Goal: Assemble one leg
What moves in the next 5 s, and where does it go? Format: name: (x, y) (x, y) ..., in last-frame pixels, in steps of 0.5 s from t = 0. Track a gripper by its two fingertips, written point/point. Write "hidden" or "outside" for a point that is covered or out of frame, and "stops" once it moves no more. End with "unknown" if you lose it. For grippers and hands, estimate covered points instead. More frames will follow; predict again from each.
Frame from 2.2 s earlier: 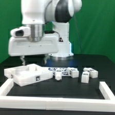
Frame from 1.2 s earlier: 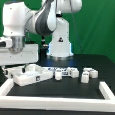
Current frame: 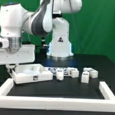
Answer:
white square tabletop: (31, 73) (37, 69) (45, 73) (49, 77) (60, 85) (64, 88) (75, 91) (83, 92) stops
gripper: (11, 72)/(12, 72) (16, 64)/(17, 64) (24, 70)/(25, 70) (27, 73)/(29, 73) (38, 82)/(40, 82) (39, 83)/(40, 83) (51, 89)/(53, 89) (59, 89)/(60, 89) (54, 89)/(65, 89) (53, 82)/(70, 82) (64, 75)/(81, 75)

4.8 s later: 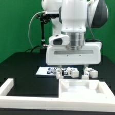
white table leg: (85, 77) (85, 77) (85, 77) (85, 77) (85, 77) hidden hidden hidden hidden (85, 68) (87, 73)
gripper: (64, 75)/(81, 75) (67, 75)/(84, 75) (78, 72)/(94, 74) (76, 71)/(91, 73) (75, 71)/(91, 73) (79, 70)/(94, 71) (80, 75)/(95, 77) (80, 77)/(95, 78) (84, 77)/(90, 77) (83, 65)/(90, 65) (83, 73)/(91, 73)

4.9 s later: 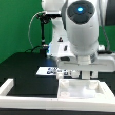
white table leg: (86, 75) (89, 69) (90, 69) (93, 72) (97, 77) (99, 82) (102, 84) (102, 85) stops
gripper: (83, 75)/(90, 75) (86, 67)/(94, 67) (87, 68)/(96, 67) (86, 66)/(96, 65) (93, 70)/(103, 70) (95, 76)/(104, 76) (98, 79)/(107, 79) (98, 80)/(107, 80) (93, 81)/(111, 80) (98, 82)/outside (89, 82)/(111, 82)

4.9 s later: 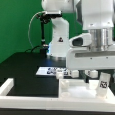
white table leg: (103, 86) (100, 86) (100, 86) (101, 86) (102, 86) stops
gripper: (89, 82)/(111, 82) (93, 82)/(107, 82) (95, 82)/(103, 84) (95, 81)/(99, 84) (94, 78)/(111, 81) (93, 80)/(114, 80) (94, 82)/(111, 81) (98, 81)/(107, 82) (99, 81)/(103, 84) (92, 81)/(112, 83) (91, 82)/(112, 82)

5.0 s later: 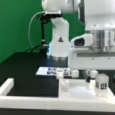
gripper: (91, 82)/(112, 82) (95, 82)/(107, 82) (97, 82)/(105, 83) (99, 81)/(103, 84) (93, 81)/(112, 84) (92, 83)/(112, 83) (97, 83)/(107, 83) (98, 82)/(106, 84) (99, 82)/(103, 85) (93, 82)/(112, 84) (95, 83)/outside

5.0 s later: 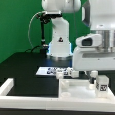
white square tabletop: (83, 92) (83, 92) (83, 92) (83, 92) (83, 92) (83, 92) (83, 92) (83, 92) (83, 91) (82, 91) (81, 91)
white table leg: (102, 88) (101, 88) (101, 88) (102, 88) (102, 88) (102, 88) (101, 88) (101, 88) (100, 88) (99, 88) (98, 88)
gripper: (95, 83)/outside (98, 83)/(108, 84) (99, 82)/(106, 85) (99, 82)/(104, 85) (91, 82)/(111, 85) (92, 83)/(112, 83) (96, 83)/(107, 83) (97, 82)/(105, 84) (99, 82)/(102, 85) (100, 81)/(100, 84) (100, 81)/(97, 85)

